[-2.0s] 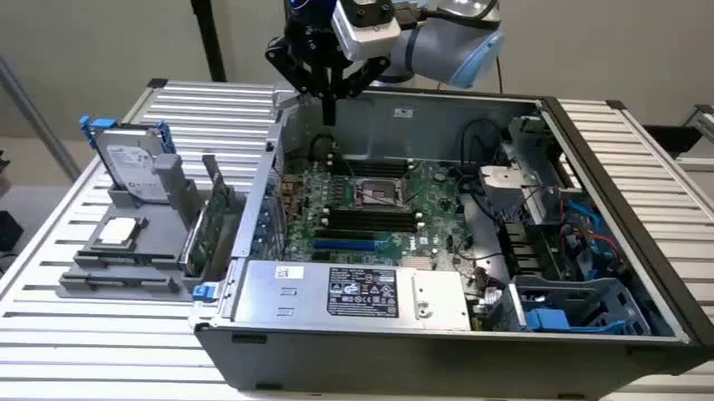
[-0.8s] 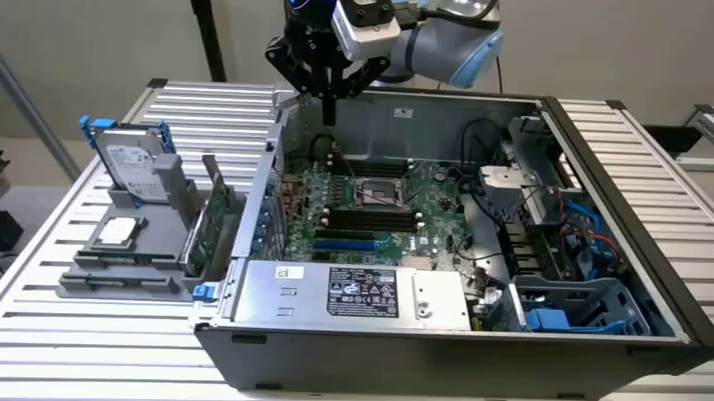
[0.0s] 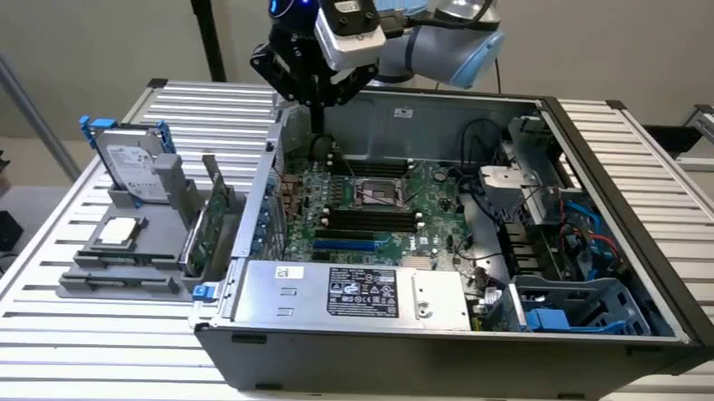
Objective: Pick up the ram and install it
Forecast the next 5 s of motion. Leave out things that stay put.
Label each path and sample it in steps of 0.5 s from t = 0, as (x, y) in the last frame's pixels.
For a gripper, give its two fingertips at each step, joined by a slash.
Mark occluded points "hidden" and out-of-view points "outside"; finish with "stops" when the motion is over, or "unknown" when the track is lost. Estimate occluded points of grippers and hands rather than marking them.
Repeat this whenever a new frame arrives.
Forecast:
gripper: (320, 130)/(320, 130) (300, 133)/(300, 133) (281, 136)/(281, 136) (261, 138)/(261, 138) (242, 141)/(242, 141) (222, 144)/(222, 144) (203, 147)/(203, 147) (183, 149)/(183, 149) (164, 152)/(164, 152) (145, 155)/(145, 155) (126, 158)/(126, 158)

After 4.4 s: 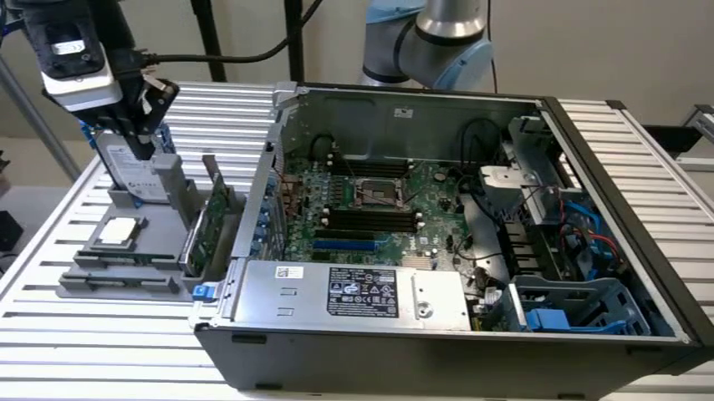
gripper: (149, 155)/(149, 155) (130, 158)/(130, 158) (111, 161)/(111, 161) (98, 164)/(98, 164) (97, 165)/(97, 165) (97, 165)/(97, 165) (97, 165)/(97, 165) (94, 170)/(94, 170) (87, 177)/(87, 177) stops

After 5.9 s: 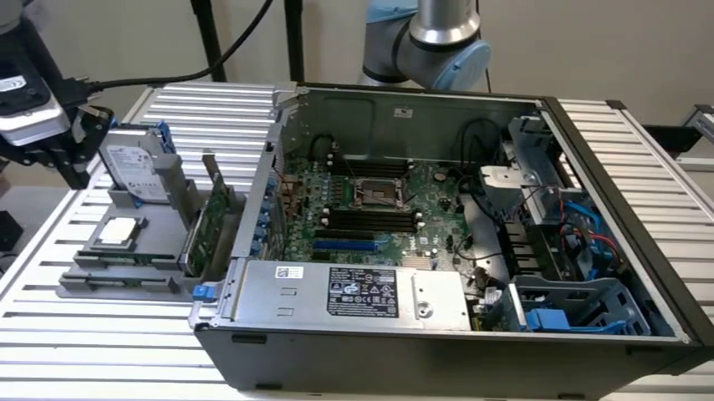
gripper: (83, 183)/(83, 183) (83, 184)/(83, 184) (83, 185)/(83, 185) (83, 186)/(83, 186) (83, 188)/(83, 188) (83, 189)/(83, 189) (84, 190)/(84, 190) (84, 192)/(84, 192) (84, 193)/(84, 193) stops

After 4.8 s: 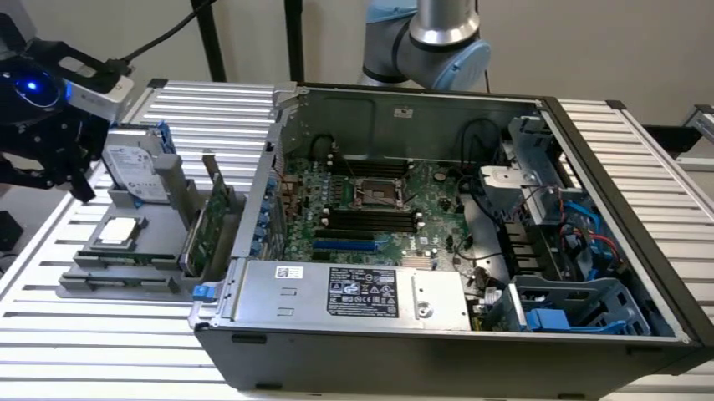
gripper: (85, 196)/(85, 196) (87, 199)/(87, 199) (88, 202)/(88, 202) (90, 207)/(90, 207) (92, 214)/(92, 214) (94, 218)/(94, 218) (96, 221)/(96, 221) (98, 224)/(98, 224) (100, 227)/(100, 227) (101, 231)/(101, 231) (117, 204)/(78, 257)

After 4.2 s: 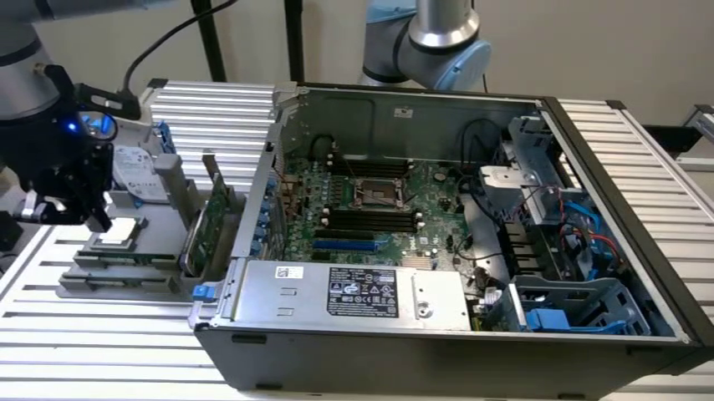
gripper: (100, 228)/(100, 228) (102, 233)/(102, 233) (118, 206)/(79, 259) (119, 212)/(82, 265) (119, 219)/(85, 273) (118, 229)/(85, 285) (120, 234)/(89, 290) (124, 239)/(93, 294) (126, 243)/(97, 298) (128, 247)/(100, 302) (129, 248)/(103, 304)

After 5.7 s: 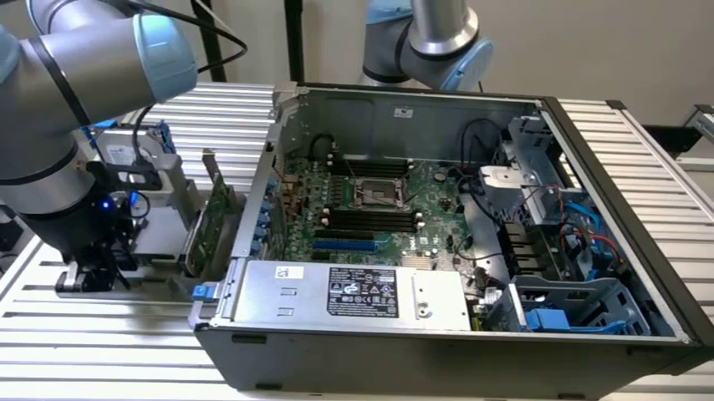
green RAM stick: (117, 282) (117, 282) (117, 282) (117, 282) (117, 282) (117, 282) (117, 282) (115, 279) (114, 276) (108, 268) (102, 259)
gripper: (130, 250)/(105, 306) (130, 251)/(105, 308) (122, 283)/(122, 283) (121, 283)/(121, 283) (121, 283)/(121, 283) (120, 283)/(120, 283) (120, 283)/(120, 283) (120, 283)/(120, 283) (118, 280)/(118, 280) (112, 270)/(112, 270) (105, 259)/(105, 259)

